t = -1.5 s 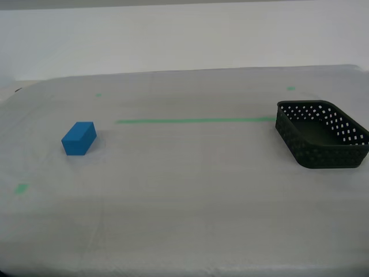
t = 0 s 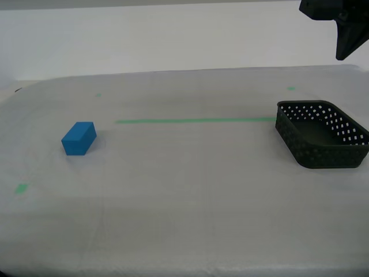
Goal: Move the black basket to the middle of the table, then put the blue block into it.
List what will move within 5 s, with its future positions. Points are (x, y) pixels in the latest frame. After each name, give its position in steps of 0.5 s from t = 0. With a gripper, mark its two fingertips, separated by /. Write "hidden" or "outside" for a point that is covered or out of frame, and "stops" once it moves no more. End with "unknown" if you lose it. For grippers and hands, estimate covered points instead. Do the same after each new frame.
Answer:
right gripper: (338, 59)/(341, 60) (331, 59)/(347, 60) (318, 59)/(354, 59) (304, 64)/(347, 63) (281, 93)/(320, 90) (270, 118)/(306, 115) (267, 137)/(302, 133) (272, 144)/(305, 139) (277, 143)/(297, 140) (281, 143)/(290, 142) (283, 143)/(287, 142)

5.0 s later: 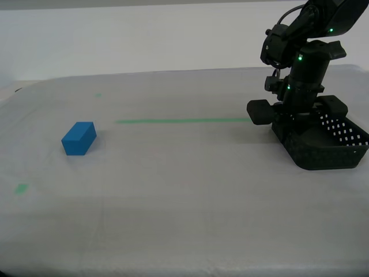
black basket: (319, 137) (321, 136) (323, 132) (327, 120) (318, 95) (310, 70) (285, 61) (256, 55) (235, 72) (219, 87) (204, 92)
right gripper: (283, 143)/(287, 142) (284, 142)/(288, 141) (286, 136)/(289, 135) (289, 126)/(293, 125) (277, 100)/(280, 100) (265, 75)/(268, 75) (242, 65)/(246, 65) (218, 58)/(221, 58) (200, 75)/(203, 75) (188, 90)/(190, 90) (174, 91)/(176, 91)

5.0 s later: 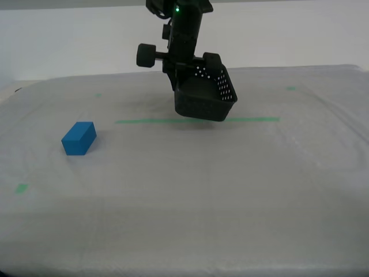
black basket: (204, 92) (202, 110) stops
right gripper: (174, 91)/(176, 91) (172, 105)/(175, 105) (165, 104)/(184, 105) (161, 105)/(189, 104) (160, 98)/(191, 96) (168, 64)/(202, 62) (190, 25)/(226, 21) (215, 20)/(252, 12) (232, 27)/(270, 20) (278, 39)/(318, 33) (303, 51)/(345, 46)

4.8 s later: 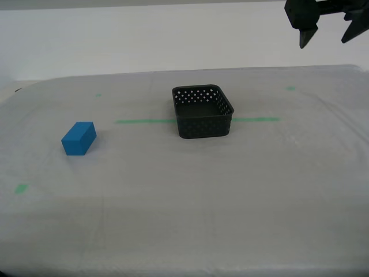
right gripper: (302, 48)/(343, 43) (306, 57)/(347, 52) (310, 66)/(351, 62) stops

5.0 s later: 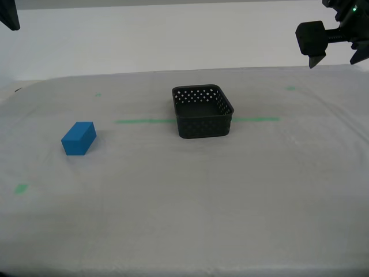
left gripper: (14, 30)/(18, 29) (18, 36)/(43, 33) (21, 41)/(62, 35) (28, 52)/(72, 44) (40, 78)/(83, 70) (50, 101)/(91, 94) (52, 112)/(92, 107) (55, 123)/(93, 120) (63, 136)/(100, 134) (67, 141)/(104, 140) (71, 141)/(98, 141)

